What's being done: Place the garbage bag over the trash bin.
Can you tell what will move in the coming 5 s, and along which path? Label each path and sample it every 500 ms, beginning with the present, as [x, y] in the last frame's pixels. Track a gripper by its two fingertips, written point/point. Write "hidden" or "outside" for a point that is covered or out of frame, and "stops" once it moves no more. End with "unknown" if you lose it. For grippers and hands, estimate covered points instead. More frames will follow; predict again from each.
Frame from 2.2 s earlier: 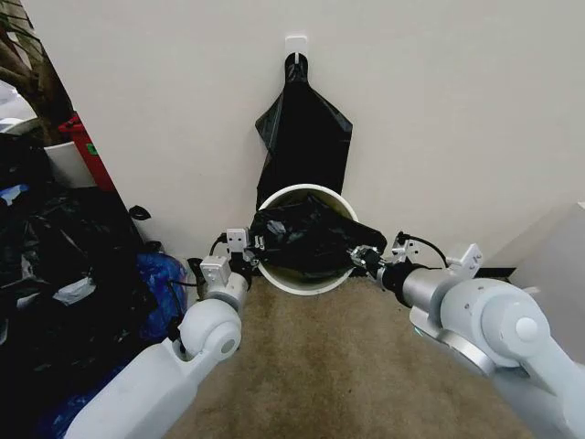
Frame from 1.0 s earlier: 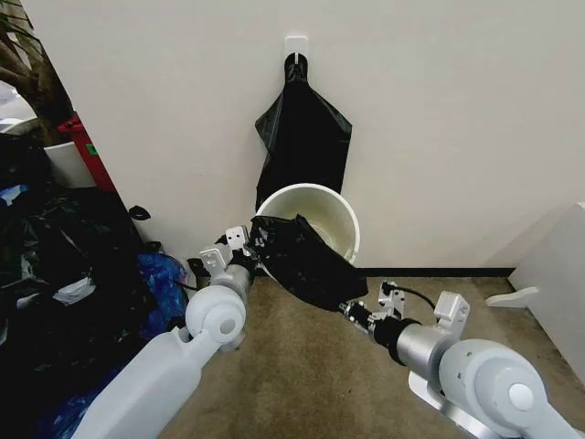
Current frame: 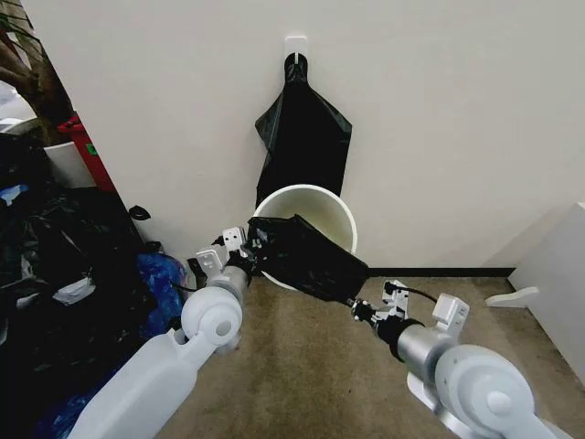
black garbage bag: [307, 258] [302, 268] [300, 269] [300, 261] [302, 260] [302, 261] [298, 255] [295, 246] [293, 244] [299, 251] [306, 260]
white trash bin: [303, 238] [306, 235] [308, 234] [305, 231] [303, 238] [300, 245] [296, 241] [291, 237] [288, 235] [294, 239] [301, 244]
robot's left gripper: [257, 234]/[258, 234] [260, 233]/[261, 232] [259, 230]/[260, 230] [256, 231]/[257, 231] [254, 239]/[254, 239] [254, 240]/[254, 240] [249, 237]/[249, 237] [244, 232]/[245, 232] [243, 232]/[244, 232] [235, 234]/[235, 234] [245, 243]/[246, 243]
robot's right gripper: [343, 296]/[343, 296] [321, 323]/[321, 323] [330, 325]/[330, 325] [354, 298]/[354, 298] [362, 280]/[362, 280] [364, 278]/[364, 278] [371, 268]/[358, 266] [393, 258]/[358, 260] [401, 250]/[362, 255] [376, 268]/[341, 268] [358, 237]/[323, 245]

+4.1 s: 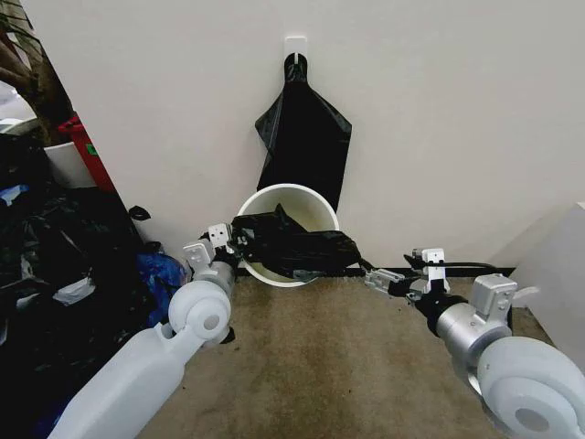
black garbage bag: [292, 243] [300, 253] [308, 262] [315, 272] [316, 272] [317, 266] [323, 253] [330, 243] [332, 249] stops
white trash bin: [288, 235] [295, 240] [302, 245] [309, 250] [311, 249] [309, 252] [314, 257] [319, 264] [320, 269] stops
robot's left gripper: [240, 233]/[240, 233] [234, 235]/[234, 235] [250, 241]/[251, 241] [262, 237]/[262, 237] [263, 235]/[263, 235] [262, 236]/[263, 236] [266, 240]/[267, 240] [271, 240]/[272, 240] [274, 243]/[274, 243] [277, 247]/[278, 247] [267, 253]/[268, 253]
robot's right gripper: [398, 257]/[359, 259] [374, 263]/[340, 262] [349, 228]/[313, 240] [325, 233]/[290, 244] [323, 246]/[305, 250] [320, 233]/[320, 233] [332, 198]/[332, 198] [340, 194]/[340, 194] [347, 213]/[347, 213] [359, 214]/[357, 216] [383, 190]/[368, 200]

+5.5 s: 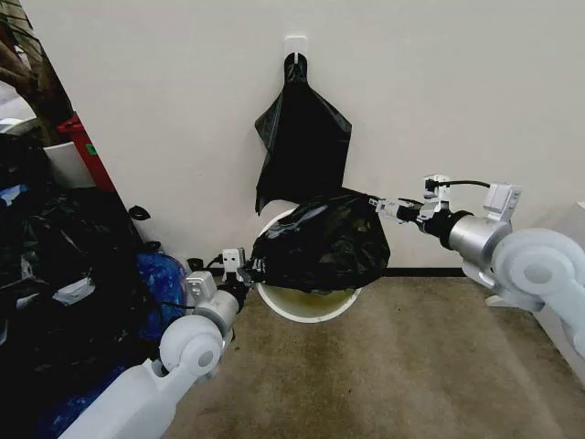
black garbage bag: [324, 243] [328, 264] [319, 250] [309, 225] [313, 216] [316, 207] [317, 207] [315, 216] [310, 232] [308, 243] [310, 247]
white trash bin: [309, 262] [311, 270] [304, 254] [297, 231] [299, 223] [302, 215] [303, 213] [303, 214] stops
robot's left gripper: [264, 250]/[265, 250] [267, 257]/[268, 257] [256, 252]/[257, 252] [248, 229]/[248, 229] [252, 221]/[252, 221] [257, 216]/[258, 216] stops
robot's right gripper: [396, 197]/[367, 194] [396, 194]/[372, 184] [395, 206]/[368, 198] [394, 230]/[363, 219] [379, 251]/[355, 233] [369, 254]/[348, 237] [360, 250]/[352, 243] [349, 265]/[349, 265] [327, 296]/[327, 296] [316, 303]/[316, 303] [337, 287]/[337, 287]

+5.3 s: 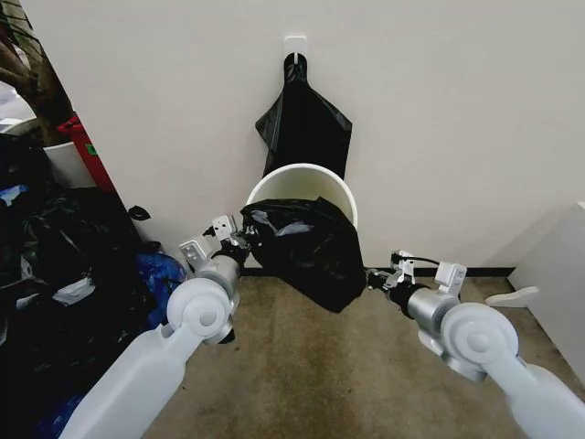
black garbage bag: [311, 249] [305, 252] [300, 255] [316, 257] [333, 258] [340, 261] [341, 263] [347, 259] [352, 254] [358, 257] [358, 257]
white trash bin: [302, 219] [299, 221] [296, 224] [315, 224] [333, 224] [339, 231] [337, 243] [334, 255] [337, 265] [343, 272] [349, 276]
robot's left gripper: [255, 218]/[255, 218] [247, 220]/[247, 219] [248, 212]/[249, 212] [274, 208]/[275, 208] [292, 207]/[293, 207] [293, 208]/[294, 208] [294, 218]/[295, 218] [292, 224]/[293, 225] [294, 228]/[294, 229] [304, 232]/[305, 233] [309, 232]/[310, 233]
robot's right gripper: [350, 272]/[350, 272] [382, 247]/[371, 248] [391, 187]/[355, 203] [330, 219]/[301, 246] [340, 226]/[322, 243] [340, 234]/[336, 238] [342, 223]/[341, 223] [366, 193]/[366, 193] [367, 188]/[367, 188] [365, 208]/[365, 209] [362, 213]/[362, 213]

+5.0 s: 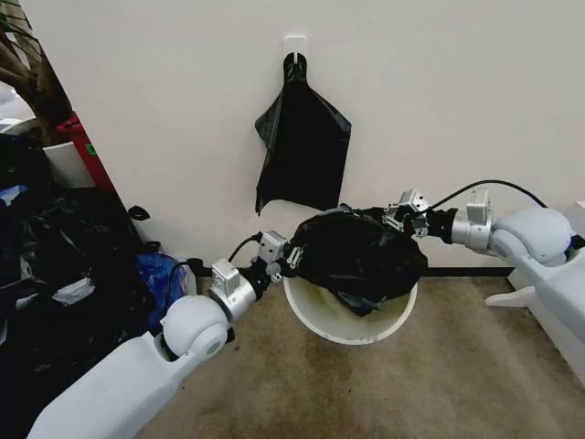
black garbage bag: [358, 257] [353, 245] [340, 231] [325, 230] [321, 228] [320, 226] [318, 221] [316, 217] [317, 211] [319, 205] [320, 205]
white trash bin: [349, 276] [349, 269] [341, 257] [327, 252] [324, 248] [324, 247] [321, 245] [317, 243] [316, 235] [316, 226] [317, 221]
robot's left gripper: [309, 232]/[310, 233] [305, 225]/[306, 226] [295, 227]/[295, 227] [276, 232]/[277, 232] [277, 229]/[278, 229] [278, 228]/[278, 228] [275, 226]/[275, 226] [268, 225]/[268, 225] [266, 220]/[267, 220] [265, 217]/[266, 217] [268, 207]/[269, 207]
robot's right gripper: [362, 213]/[362, 213] [378, 201]/[374, 208] [415, 160]/[396, 174] [413, 152]/[384, 141] [386, 208]/[356, 189] [372, 208]/[355, 197] [367, 204]/[366, 204] [372, 206]/[372, 206] [382, 214]/[382, 214] [390, 219]/[390, 219] [376, 234]/[376, 234]

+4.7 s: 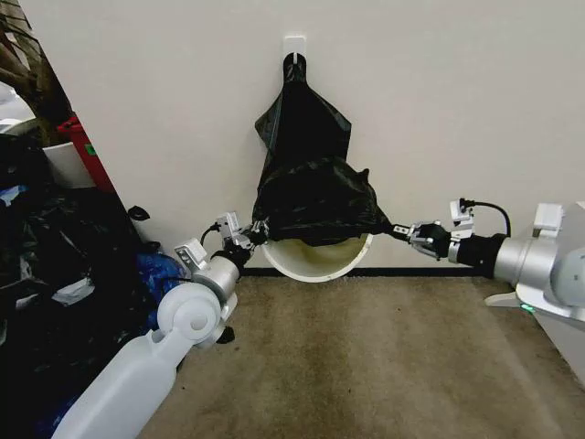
black garbage bag: [319, 203] [320, 207] [322, 211] [323, 215] [327, 221] [330, 225] [330, 223] [322, 211] [322, 191] [330, 203] [333, 220]
white trash bin: [315, 222] [317, 220] [319, 217] [322, 216] [325, 222] [329, 226] [329, 222] [320, 209] [319, 192] [327, 203] [330, 220]
robot's left gripper: [268, 211]/[268, 211] [270, 203]/[270, 203] [273, 201]/[274, 200] [272, 201]/[273, 201] [274, 200]/[274, 200] [280, 201]/[281, 201] [284, 196]/[285, 195] [271, 194]/[271, 194] [272, 192]/[272, 191] [282, 208]/[282, 208] [286, 225]/[286, 225]
robot's right gripper: [382, 227]/[382, 226] [373, 243]/[372, 243] [349, 271]/[349, 271] [363, 276]/[363, 276] [344, 289]/[344, 289] [335, 299]/[335, 299] [337, 304]/[337, 304] [369, 291]/[353, 295] [398, 300]/[363, 297] [367, 285]/[348, 264] [368, 295]/[354, 271]

